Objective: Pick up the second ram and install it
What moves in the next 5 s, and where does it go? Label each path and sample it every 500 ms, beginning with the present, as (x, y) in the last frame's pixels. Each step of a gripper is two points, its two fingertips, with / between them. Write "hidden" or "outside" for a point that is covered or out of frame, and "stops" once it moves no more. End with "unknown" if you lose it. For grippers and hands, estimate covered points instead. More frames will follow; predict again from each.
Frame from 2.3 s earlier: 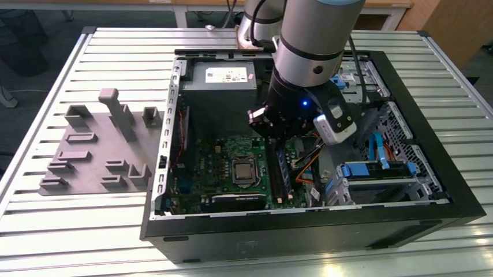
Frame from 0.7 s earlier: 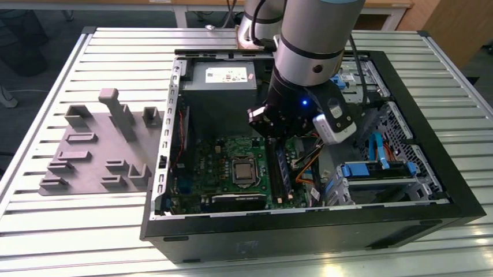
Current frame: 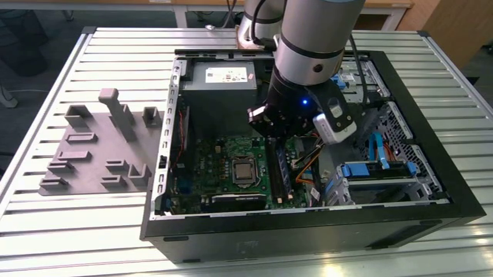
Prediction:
gripper: (277, 146)/(275, 146) (277, 147)/(275, 147) (276, 149)/(274, 149) (277, 151)/(275, 151) (277, 151)/(275, 151) (277, 152)/(275, 152) (277, 153)/(275, 153) (276, 155)/(274, 155) stops

